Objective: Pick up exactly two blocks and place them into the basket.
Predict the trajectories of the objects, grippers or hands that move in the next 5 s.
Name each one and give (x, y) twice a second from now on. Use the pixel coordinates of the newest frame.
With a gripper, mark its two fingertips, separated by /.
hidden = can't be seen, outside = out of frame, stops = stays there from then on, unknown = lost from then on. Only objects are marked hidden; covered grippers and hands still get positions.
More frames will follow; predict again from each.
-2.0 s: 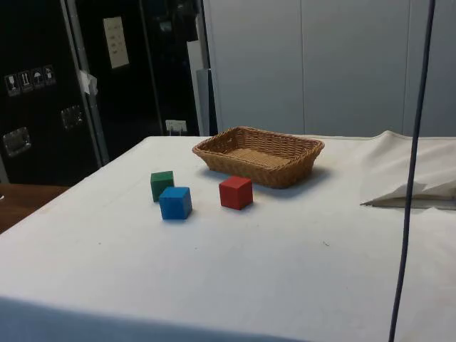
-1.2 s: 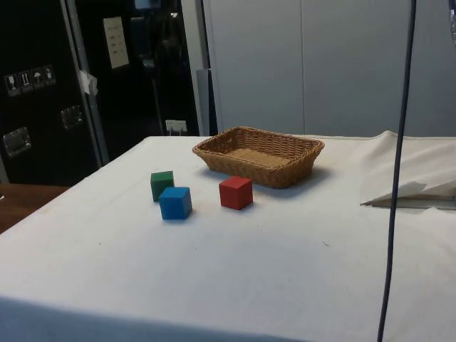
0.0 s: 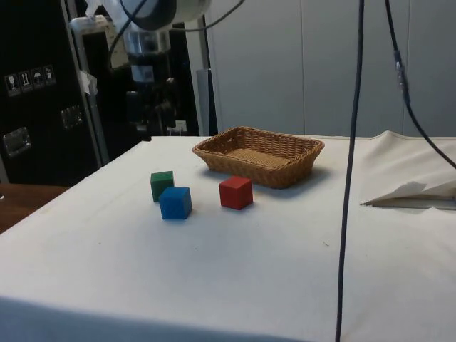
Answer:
green block: (162, 186) (162, 186) (162, 186) (162, 186) (162, 186) (163, 186) (163, 186) (163, 186) (166, 177) (171, 162) (177, 147)
black two-finger gripper: (145, 140)/(170, 126) (148, 155)/(172, 141) (147, 172)/(173, 157) (150, 185)/(176, 169) (149, 191)/(176, 176) (149, 193)/(176, 178) (151, 193)/(175, 179) (152, 192)/(175, 180) (156, 183)/(177, 171) (161, 168)/(181, 157) (166, 152)/(185, 142)

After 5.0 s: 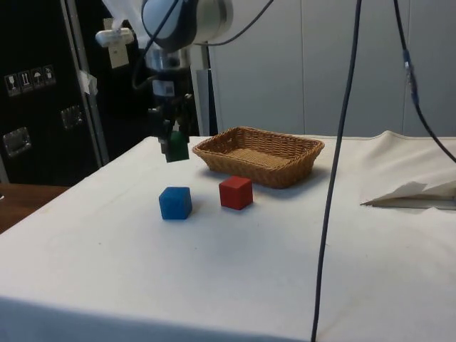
green block: (177, 147) (188, 135) (204, 127) (217, 123) (226, 133) (231, 144) (232, 150) stops
black two-finger gripper: (166, 152)/(185, 142) (179, 141)/(196, 131) (195, 133)/(212, 123) (209, 130)/(223, 120) (219, 139)/(232, 129) (223, 148)/(237, 137) (220, 146)/(237, 134) (216, 131)/(232, 121) (205, 116)/(222, 108) (192, 116)/(210, 107) (182, 127)/(200, 117)

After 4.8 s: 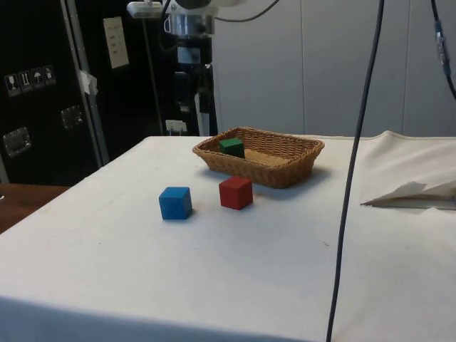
blue block: (175, 203) (175, 203) (175, 203) (175, 203) (175, 203) (175, 203) (176, 203) (179, 197) (185, 183) (195, 162) (210, 149)
black two-finger gripper: (186, 121)/(204, 112) (175, 135)/(194, 124) (167, 156)/(186, 142) (159, 176)/(178, 160) (158, 193)/(176, 173) (163, 203)/(178, 183) (168, 206)/(180, 188) (174, 199)/(182, 186) (180, 186)/(188, 173) (192, 165)/(199, 154) (206, 152)/(213, 141)

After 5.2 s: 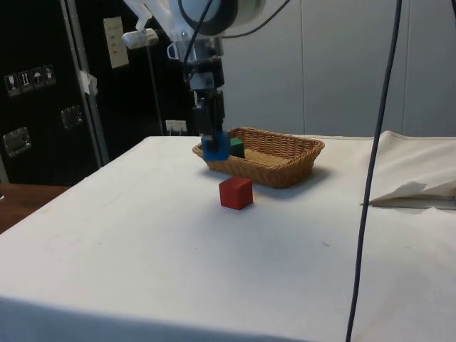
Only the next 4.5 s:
blue block: (216, 146) (233, 142) (250, 137) (264, 140) (271, 147) (270, 155) stops
black two-finger gripper: (212, 150)/(219, 139) (230, 145)/(236, 135) (248, 141)/(253, 131) (262, 144)/(267, 133) (269, 150)/(274, 138) (269, 153)/(275, 141) (267, 146)/(274, 133) (257, 132)/(264, 120) (243, 122)/(251, 111) (234, 118)/(243, 106)

